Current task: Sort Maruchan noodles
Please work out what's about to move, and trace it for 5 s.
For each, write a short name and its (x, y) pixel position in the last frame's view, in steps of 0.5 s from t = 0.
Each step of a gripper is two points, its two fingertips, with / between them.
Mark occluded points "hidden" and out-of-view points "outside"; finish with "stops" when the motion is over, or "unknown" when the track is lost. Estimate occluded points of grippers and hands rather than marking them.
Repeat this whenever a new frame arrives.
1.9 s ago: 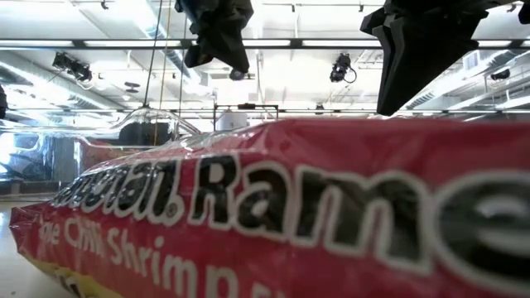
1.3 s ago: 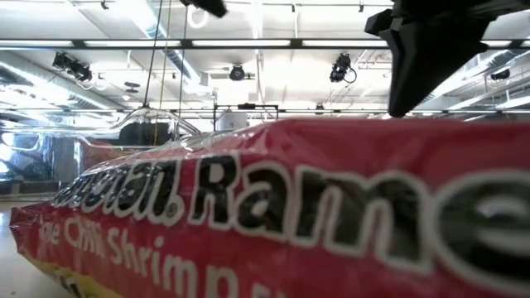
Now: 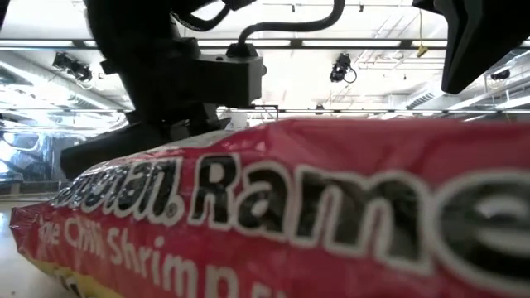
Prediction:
orange ramen packet: hidden (244, 149) (221, 90) (179, 115) (174, 127) (168, 140) (153, 149) (141, 154) (131, 158) (123, 159) (121, 160)
robot's left gripper: (213, 198)/(205, 208) (240, 118)/(240, 119) (217, 66)/(217, 66) (181, 92)/(181, 92) (167, 114)/(167, 114) (161, 134)/(161, 134) (156, 130)/(156, 130) (121, 148)/(122, 148) (122, 148)/(124, 148) (121, 141)/(129, 142) (139, 77)/(145, 71)
robot's right gripper: (450, 92)/(448, 91) (445, 91)/(443, 90) (418, 89)/(417, 88) (383, 94)/(383, 94) (354, 95)/(354, 94) (333, 102)/(334, 101) (321, 107)/(321, 107) (322, 110)/(322, 109) (331, 110)/(330, 109) (346, 56)/(346, 56) (341, 27)/(341, 26)

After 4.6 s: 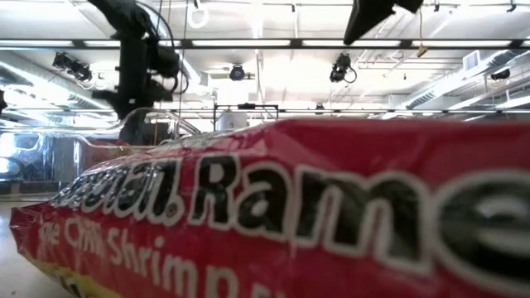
robot's left gripper: (127, 133)/(134, 134) (130, 54)/(136, 47) outside outside outside outside outside outside outside outside outside
robot's right gripper: (346, 47)/(345, 47) (343, 31)/(343, 31) (335, 23)/(336, 23) (338, 18)/(338, 18) outside/(368, 0) outside outside (386, 5)/(386, 5) (384, 8)/(384, 9) (379, 13)/(379, 14) (378, 14)/(378, 15)

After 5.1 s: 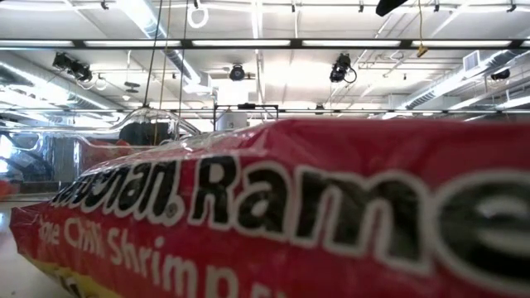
orange ramen packet: (2, 188) (83, 133) (163, 78) (185, 76) (166, 108) (158, 128) (159, 141) (159, 149) (158, 152) (157, 155) (156, 157)
robot's left gripper: outside outside outside (177, 72)/(178, 72) (159, 102)/(159, 102) (161, 110)/(162, 110) (165, 132)/(166, 132) (155, 130)/(156, 130) (168, 142)/(169, 142) (166, 141)/(173, 142) (195, 67)/(203, 60)
robot's right gripper: (378, 15)/(378, 15) (392, 13)/(392, 14) outside (422, 2)/(421, 2) (392, 27)/(392, 27) (394, 30)/(394, 30) (404, 20)/(404, 20) (409, 22)/(409, 22) (412, 23)/(412, 23) (412, 23)/(412, 23) (406, 20)/(406, 21)

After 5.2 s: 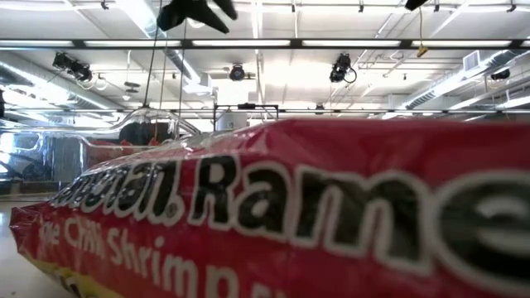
robot's left gripper: (226, 34)/(235, 22) (305, 94)/(317, 85) (283, 159)/(305, 156) (284, 147)/(307, 149) (280, 183)/(301, 187) (292, 158)/(293, 159) outside outside outside outside outside
robot's right gripper: (407, 11)/(407, 11) (455, 10)/(455, 11) (451, 10)/(451, 10) (433, 18)/(433, 19) (430, 16)/(430, 17) (435, 13)/(435, 14) outside outside outside outside outside

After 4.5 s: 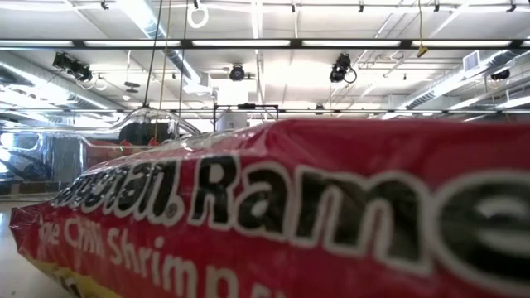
pink and green ramen packet: hidden hidden hidden hidden hidden (370, 22) (346, 13) hidden hidden hidden hidden
robot's right gripper: outside outside outside outside outside (370, 12)/(360, 32) outside/(319, 4) outside outside outside outside

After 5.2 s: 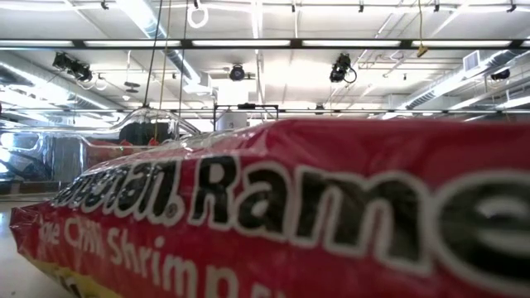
pink and green ramen packet: hidden hidden hidden (256, 2) (180, 22) (77, 67) (46, 104) (51, 126) (47, 146) (28, 156) (22, 161)
robot's left gripper: outside outside outside outside (196, 12)/outside (71, 73)/(83, 70) (40, 129)/(55, 129) (51, 141)/(67, 140) (42, 153)/(59, 154) (13, 154)/(39, 157) outside/(21, 123)

